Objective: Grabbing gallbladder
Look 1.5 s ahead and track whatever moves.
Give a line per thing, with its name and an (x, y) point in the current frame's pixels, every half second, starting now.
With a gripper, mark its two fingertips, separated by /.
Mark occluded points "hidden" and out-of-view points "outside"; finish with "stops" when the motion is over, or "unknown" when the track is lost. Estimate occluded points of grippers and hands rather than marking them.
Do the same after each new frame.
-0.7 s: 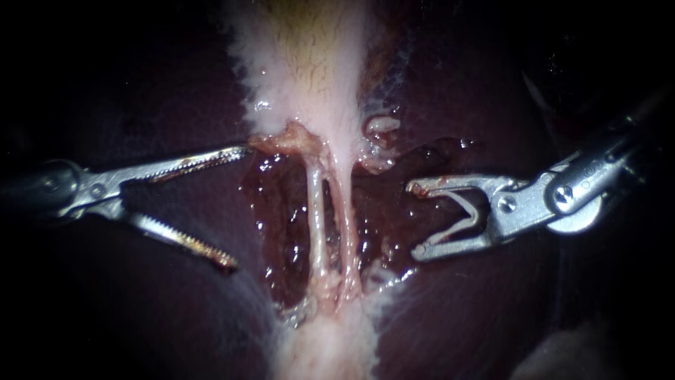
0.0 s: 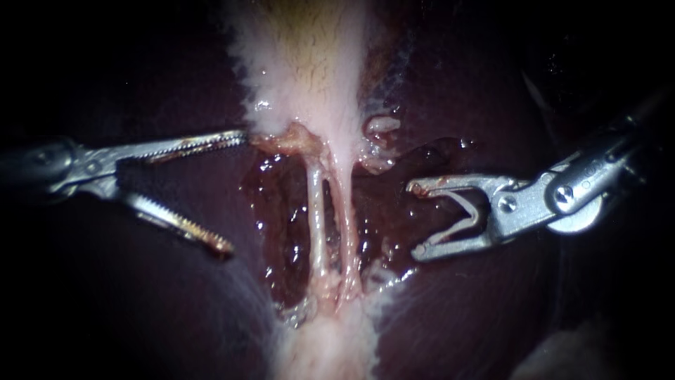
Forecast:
left gripper: (251, 136)/(230, 252) (283, 112)/(271, 212) (287, 127)/(282, 175) (283, 130)/(281, 148)

